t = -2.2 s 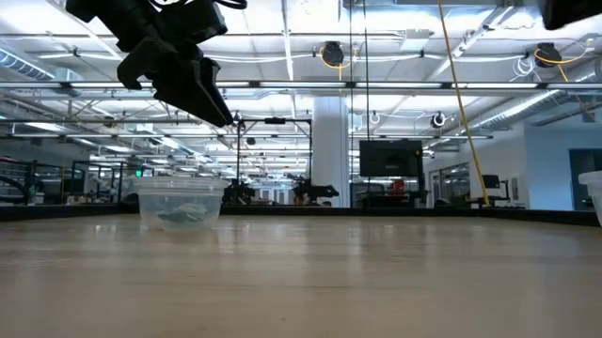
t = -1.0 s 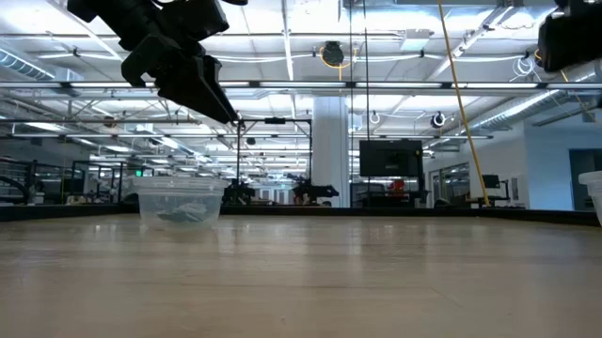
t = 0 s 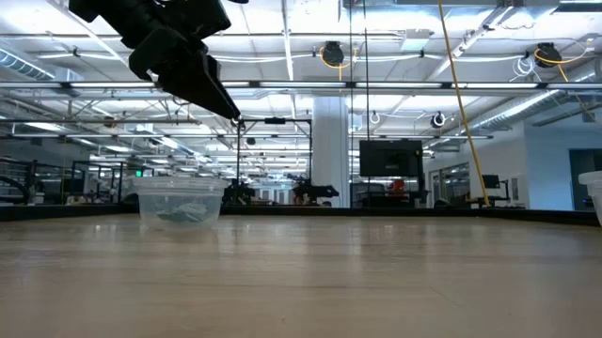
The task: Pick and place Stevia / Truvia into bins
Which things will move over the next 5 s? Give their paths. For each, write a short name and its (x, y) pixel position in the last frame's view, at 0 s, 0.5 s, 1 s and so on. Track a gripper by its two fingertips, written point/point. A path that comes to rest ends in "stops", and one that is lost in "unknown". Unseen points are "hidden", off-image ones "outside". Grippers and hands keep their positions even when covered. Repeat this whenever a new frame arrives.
small sweetener packet: hidden hidden hidden (446, 244) (379, 233) (379, 233) (377, 232) (366, 226) (285, 170) (213, 170) (195, 195)
robot's left gripper: (238, 116)/(233, 117) (239, 115)/(233, 116) (240, 115)/(233, 117) (238, 116)/(231, 119) (260, 136)/(252, 137) (348, 169)/(343, 174) (373, 223)/(370, 232) (363, 229)/(363, 230) (322, 149)/(321, 149) (188, 164)/(187, 164) (195, 181)/(192, 183)
robot's right gripper: outside outside outside (368, 218)/(368, 218) (357, 141)/(357, 141) (403, 127)/(403, 127) (412, 116)/(412, 116) (417, 126)/(417, 126) (414, 123)/(414, 123) (413, 122)/(413, 122) (405, 109)/(405, 109)

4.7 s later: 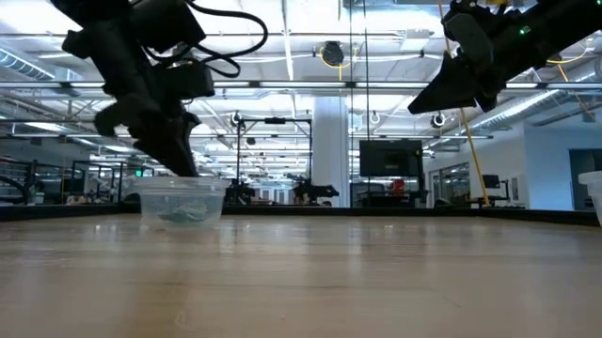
robot's left gripper: (194, 181)/(193, 182) (197, 177)/(191, 181) (172, 117)/(165, 117) (114, 18)/(105, 7) (91, 23)/(80, 9) outside (135, 38)/(123, 24) (139, 57)/(125, 44) (140, 70)/(127, 57) (140, 78)/(127, 66) (140, 78)/(127, 65)
robot's right gripper: (409, 114)/(409, 114) (405, 109)/(405, 109) (406, 69)/(406, 69) (437, 51)/(437, 51) (447, 75)/(447, 75) (462, 72)/(462, 72) (464, 71)/(464, 71) (463, 80)/(463, 80) (462, 102)/(462, 102) (464, 117)/(464, 117) (472, 116)/(471, 116)

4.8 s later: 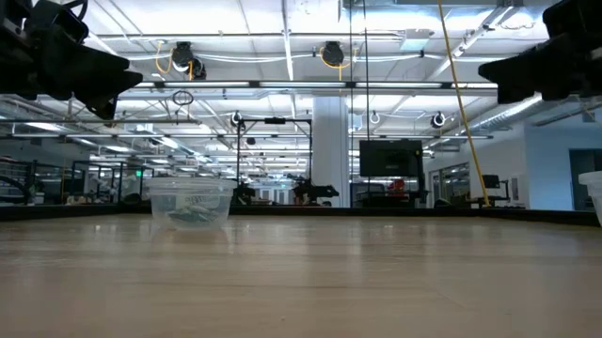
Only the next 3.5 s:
robot's right gripper: (480, 96)/(480, 96) (471, 119)/(471, 119) stops

